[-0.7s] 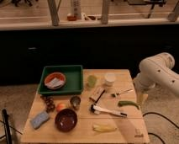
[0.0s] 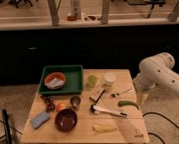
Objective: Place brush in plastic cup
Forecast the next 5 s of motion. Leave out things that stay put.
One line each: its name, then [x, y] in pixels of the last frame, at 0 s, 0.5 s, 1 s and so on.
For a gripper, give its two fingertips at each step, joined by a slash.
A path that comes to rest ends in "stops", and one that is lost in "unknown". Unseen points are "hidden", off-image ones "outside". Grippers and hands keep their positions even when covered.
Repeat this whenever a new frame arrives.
robot's right gripper: [139, 105]/[134, 84] [139, 105]/[134, 84] [139, 106]/[133, 86] [135, 111]/[129, 91] [129, 117]/[124, 96] [126, 120]/[122, 100] [124, 122]/[120, 102] [122, 122]/[118, 103] [121, 122]/[117, 103] [120, 123]/[115, 104] [119, 122]/[114, 104]

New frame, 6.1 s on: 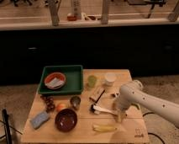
white dish brush with black bristles: [108, 111] [108, 111] [108, 111] [108, 111] [108, 110] [109, 112] [111, 108] [112, 104] [110, 101] [108, 98] [107, 95]
robot's right gripper: [119, 122]/[114, 104] [119, 121]/[115, 104] [120, 122]/[115, 105] [118, 123]/[113, 106] [116, 118]/[113, 110] [115, 114]/[114, 113] [117, 109]/[116, 108] [118, 106]/[118, 105] [119, 103]/[118, 102] [118, 98]/[118, 97] [118, 94]/[117, 93]

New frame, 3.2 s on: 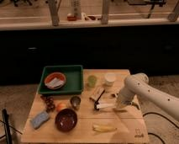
white dish brush with black bristles: [112, 105] [111, 102] [109, 99] [108, 97] [106, 94] [105, 91] [103, 88] [102, 85] [100, 82] [99, 79] [97, 76]
robot's right gripper: [118, 108]/[117, 106] [118, 105]/[118, 104] [119, 101]/[119, 100] [118, 96]/[118, 95] [117, 93]/[117, 92] [116, 89]/[116, 87] [114, 84]/[114, 83] [112, 81]/[112, 80] [107, 79]/[107, 78] [103, 79]/[102, 78] [103, 78]/[102, 77]

